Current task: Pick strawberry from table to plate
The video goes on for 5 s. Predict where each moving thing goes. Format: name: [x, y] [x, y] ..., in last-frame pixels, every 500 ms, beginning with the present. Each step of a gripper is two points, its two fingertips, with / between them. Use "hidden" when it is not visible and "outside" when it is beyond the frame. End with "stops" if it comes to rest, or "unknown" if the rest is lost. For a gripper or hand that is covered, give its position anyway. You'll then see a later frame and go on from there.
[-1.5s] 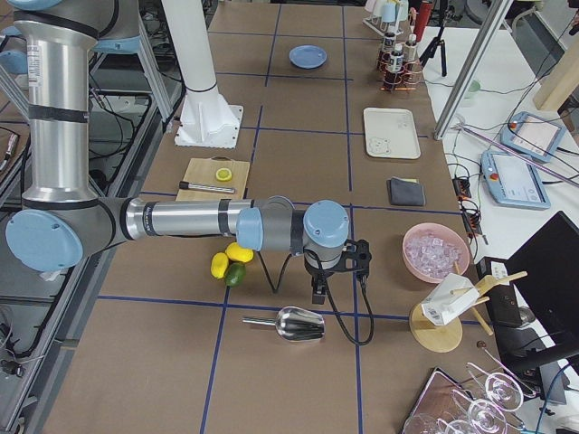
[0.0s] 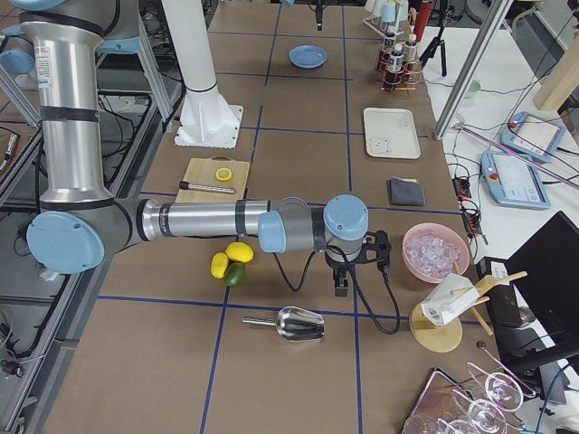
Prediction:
blue plate: [308, 56] [308, 56] [308, 56] [308, 56] [308, 57] [308, 58] [311, 69] [316, 85] [320, 101] [311, 116] [300, 128]
robot's left gripper: [318, 30]/[317, 35] [313, 41]/[313, 47] [312, 43]/[313, 49] [311, 45]/[311, 50] [311, 48]/[311, 50] [310, 48]/[310, 49] [312, 42]/[312, 42] [333, 48]/[333, 48] [320, 84]/[320, 85] [299, 111]/[299, 111] [296, 113]/[296, 114]
robot's right gripper: [339, 256]/[340, 288] [340, 254]/[342, 286] [342, 252]/[345, 284] [343, 251]/[345, 283] [343, 250]/[346, 282] [345, 247]/[348, 279] stops

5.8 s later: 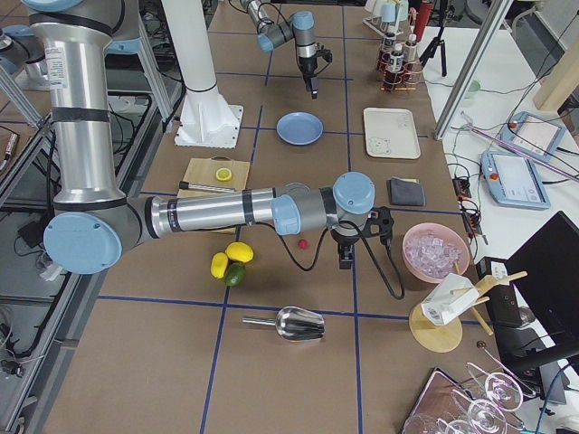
red strawberry: [303, 244] [303, 244] [303, 244] [303, 244] [303, 244] [303, 244] [303, 243] [304, 231] [304, 205] [304, 172] [305, 139]
robot's left gripper: [317, 78]/[322, 85] [335, 46]/[338, 55] [341, 36]/[343, 46] [342, 35]/[343, 45] [342, 35]/[343, 45] [342, 35]/[343, 45] [342, 35]/[343, 45] [343, 34]/[344, 44] [348, 25]/[347, 36] [351, 6]/[347, 18] outside/[341, 1]
robot's right gripper: [337, 215]/[337, 242] [319, 214]/[319, 238] [308, 226]/[309, 248] [308, 231]/[309, 250] [307, 234]/[308, 251] [306, 235]/[306, 249] [304, 240]/[305, 247] [305, 233]/[306, 241] [313, 195]/[314, 203] [318, 145]/[318, 152] [310, 125]/[310, 130]

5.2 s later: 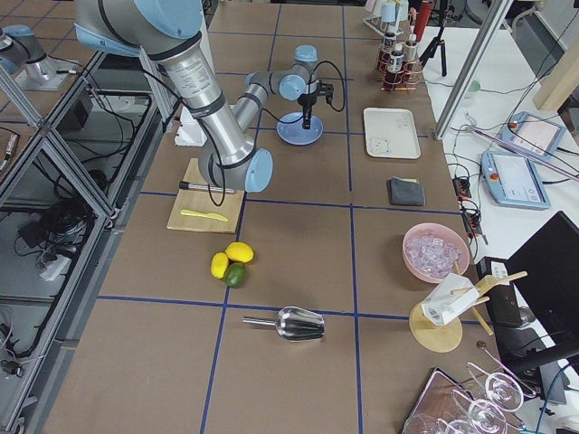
robot's right gripper: [307, 125]/[307, 130] [303, 124]/[303, 128] [303, 126]/[303, 131] [302, 125]/[302, 132] [310, 100]/[309, 114] [324, 103]/[326, 119] [334, 151]/[340, 171] [328, 214]/[337, 241] [314, 262]/[320, 293] [314, 268]/[320, 300] [317, 267]/[322, 299]

